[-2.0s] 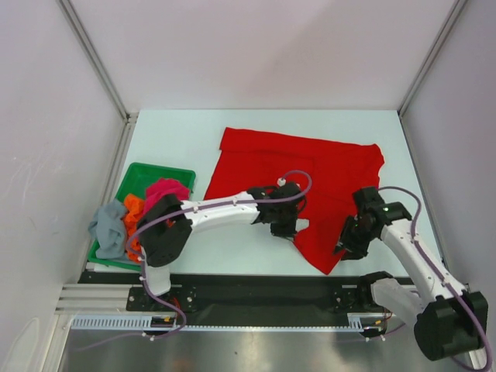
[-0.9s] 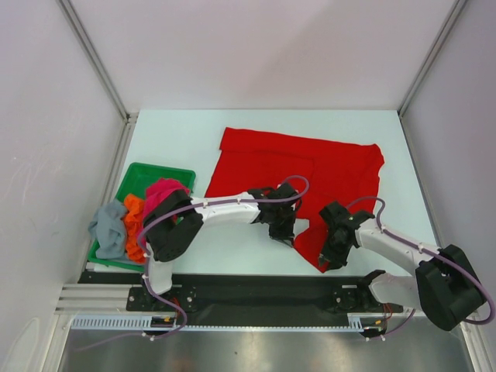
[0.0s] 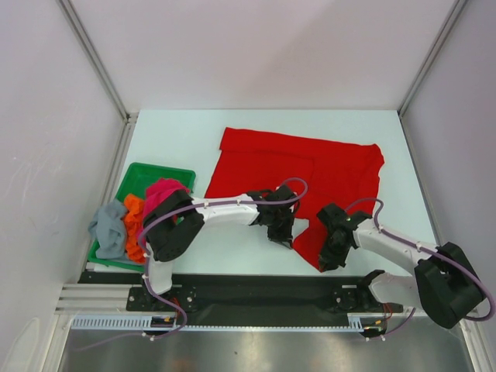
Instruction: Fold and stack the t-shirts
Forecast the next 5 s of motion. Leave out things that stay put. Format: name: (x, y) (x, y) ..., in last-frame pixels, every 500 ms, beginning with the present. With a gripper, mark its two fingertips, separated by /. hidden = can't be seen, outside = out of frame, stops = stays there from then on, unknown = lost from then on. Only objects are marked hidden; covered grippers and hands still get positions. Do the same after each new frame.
red t-shirt: (302, 184) (302, 183) (303, 183) (303, 184) (303, 184) (303, 184) (303, 183) (301, 180) (302, 173) (303, 168) (303, 166)
robot's left gripper: (291, 246)/(291, 246) (272, 235)/(287, 235) (212, 195)/(222, 190) (204, 195)/(213, 191) (206, 196)/(212, 194) (201, 204)/(208, 201) (205, 202)/(205, 202) (201, 195)/(201, 195) (212, 163)/(212, 163) (219, 156)/(219, 156) (219, 149)/(219, 149)
robot's right gripper: (322, 269)/(323, 269) (333, 258)/(333, 258) (345, 247)/(345, 247) (351, 249)/(351, 249) (354, 248)/(354, 248) (353, 248)/(353, 248) (355, 241)/(355, 241) (369, 227)/(369, 227) (378, 200)/(378, 200) (385, 168)/(385, 168) (385, 161)/(385, 161)

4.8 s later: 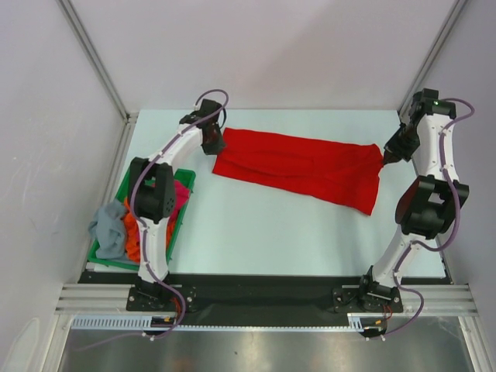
robot's left gripper: (219, 153)/(219, 153) (219, 148)/(219, 148) (222, 146)/(222, 146) (216, 146)/(222, 143) (212, 143)/(224, 138) (229, 160)/(232, 159) (229, 167)/(233, 166) stops
robot's right gripper: (385, 164)/(385, 164) (383, 158)/(383, 158) (382, 150)/(382, 150) (376, 149)/(379, 151) (367, 142)/(377, 153) (355, 170)/(363, 177) (351, 174)/(359, 183) (355, 172)/(355, 172) (329, 126)/(338, 136) (378, 177)/(385, 187) (373, 203)/(380, 213)

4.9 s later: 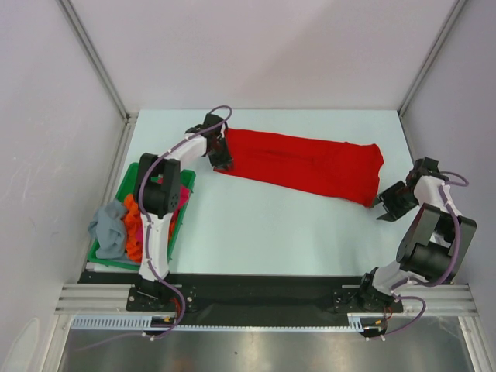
robot's left gripper: (229, 169)/(232, 168) (227, 168)/(230, 167) (227, 168)/(230, 167) (227, 168)/(229, 167) (227, 168)/(229, 167) (226, 168)/(229, 167) (226, 168)/(229, 167) (226, 168)/(228, 167) (220, 164)/(228, 161) (241, 121)/(248, 119) (244, 139)/(248, 138)
robot's right gripper: (372, 207)/(378, 217) (369, 201)/(376, 209) (373, 203)/(374, 204) (376, 196)/(382, 201) (374, 204)/(380, 208) (367, 205)/(374, 210) (377, 206)/(377, 206) (383, 211)/(388, 213) (366, 182)/(379, 188) (339, 180)/(348, 186) (335, 181)/(343, 188)

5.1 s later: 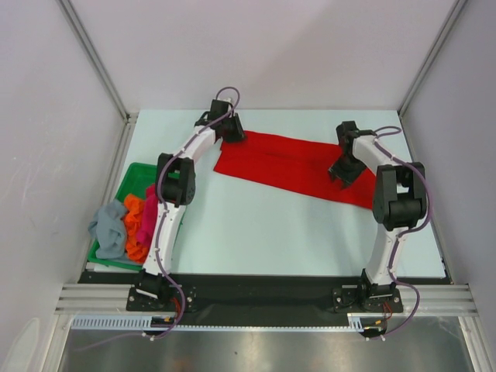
red t-shirt: (304, 167) (299, 175) (294, 182) (287, 190) (282, 194) (282, 195) (282, 195) (275, 196) stops
robot's left gripper: (243, 140)/(246, 139) (231, 155)/(235, 153) (222, 188)/(227, 187) (235, 231)/(241, 230) (245, 201)/(257, 202) (286, 150)/(295, 151) (297, 152)/(303, 151) (279, 157)/(286, 154) (254, 162)/(262, 158) (260, 151)/(268, 148) (249, 142)/(260, 139)
robot's right gripper: (335, 182)/(343, 188) (335, 191)/(347, 198) (350, 189)/(363, 195) (338, 162)/(351, 165) (325, 150)/(343, 153) (312, 188)/(324, 194) (296, 200)/(300, 201) (296, 205)/(300, 207) (305, 193)/(310, 194) (289, 198)/(304, 197) (283, 240)/(297, 237)

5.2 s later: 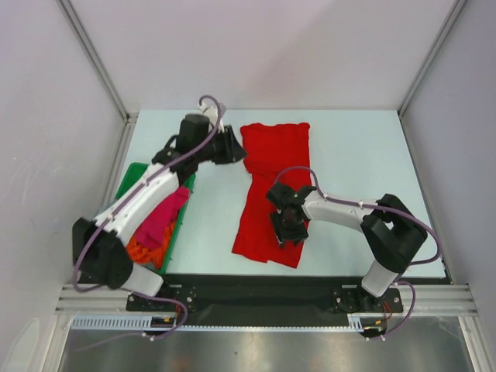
robot's left gripper: (241, 156)/(248, 156) (243, 225)/(244, 225) (242, 243)/(243, 243) (239, 259)/(240, 259) (228, 259)/(239, 259) (227, 267)/(237, 264) (231, 267)/(240, 263) (235, 266)/(243, 263) (238, 266)/(242, 264) (238, 265)/(238, 265) (234, 270)/(234, 270)
robot's right gripper: (282, 247)/(294, 244) (282, 249)/(284, 249) (290, 257)/(291, 257) (302, 266)/(304, 266) (303, 256)/(318, 259) (307, 263)/(318, 267) (307, 265)/(314, 269) (306, 267)/(313, 270) (301, 267)/(308, 270) (306, 270)/(306, 270) (307, 277)/(307, 277)

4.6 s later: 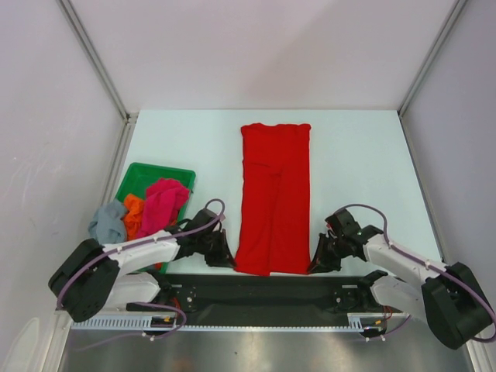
red t-shirt: (275, 199) (275, 197) (275, 194) (276, 180) (276, 175) stops
robot's left gripper: (235, 265)/(235, 265) (235, 272)/(235, 272) (237, 239)/(237, 239) (248, 187)/(248, 187) (247, 179)/(247, 179) (248, 174)/(248, 174) (247, 172)/(249, 171) (239, 154)/(243, 152) (258, 176)/(258, 176) (251, 163)/(252, 162) (240, 159)/(244, 158)
robot's right gripper: (308, 272)/(308, 272) (306, 279)/(306, 279) (304, 237)/(304, 237) (308, 194)/(308, 194) (304, 183)/(304, 183) (305, 182)/(305, 182) (303, 174)/(304, 175) (299, 165)/(308, 169) (290, 175)/(290, 175) (301, 166)/(301, 166) (309, 166)/(310, 167)

